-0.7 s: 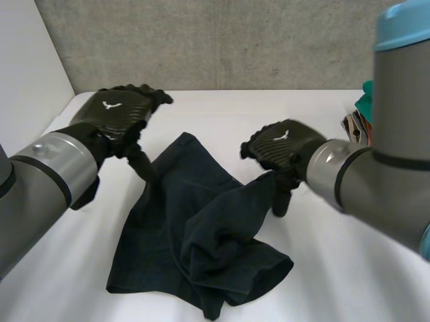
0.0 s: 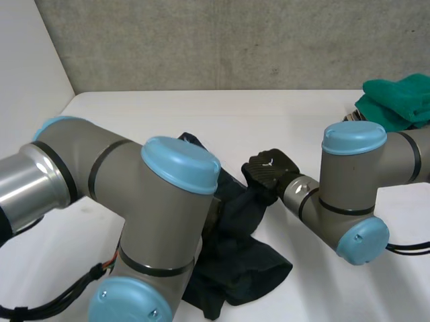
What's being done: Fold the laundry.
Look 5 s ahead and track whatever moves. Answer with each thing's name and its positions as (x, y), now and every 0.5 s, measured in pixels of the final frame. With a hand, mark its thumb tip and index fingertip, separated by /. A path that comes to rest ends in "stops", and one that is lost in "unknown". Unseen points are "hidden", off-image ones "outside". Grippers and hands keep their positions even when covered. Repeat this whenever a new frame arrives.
dark shorts: (198, 231) (216, 193) (223, 181) (219, 194) (218, 193) (218, 159) (224, 66) (223, 157) (225, 155) (225, 153) (223, 143)
left robot hand: (210, 240)/(223, 212) (194, 172)/(214, 136) (172, 177)/(193, 131) (146, 250)/(162, 191) (144, 242)/(156, 200) (149, 181)/(158, 152) outside (151, 182)/(167, 150) (150, 162)/(165, 124) (147, 197)/(165, 166) (144, 172)/(160, 140)
right robot hand: (265, 202)/(246, 178) (279, 165)/(263, 134) (296, 169)/(279, 133) (316, 211)/(295, 172) (296, 258)/(272, 221) (277, 187)/(258, 158) outside (299, 188)/(284, 158) (304, 163)/(293, 128) (287, 190)/(272, 163) (282, 176)/(268, 146)

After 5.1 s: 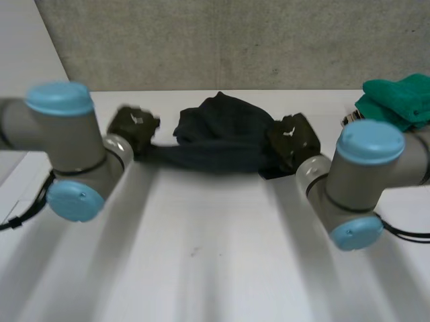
dark shorts: (222, 140) (222, 97) (217, 52) (221, 115) (233, 204) (232, 229) (232, 229) (230, 229) (232, 229) stops
left robot hand: (143, 158)/(158, 125) (101, 20)/(118, 5) outside (130, 211)/(152, 181) (132, 249)/(165, 209) (159, 203)/(185, 161) (172, 191)/(192, 168) (153, 197)/(174, 174) (157, 238)/(179, 215) (161, 279)/(184, 255) (165, 321)/(189, 296)
right robot hand: (282, 168)/(268, 136) (337, 40)/(318, 23) outside (301, 221)/(280, 192) (318, 256)/(295, 226) (324, 259)/(296, 227) (324, 257)/(295, 225) (320, 258)/(290, 227) (325, 263)/(295, 231) (331, 269)/(300, 235) (337, 274)/(306, 240)

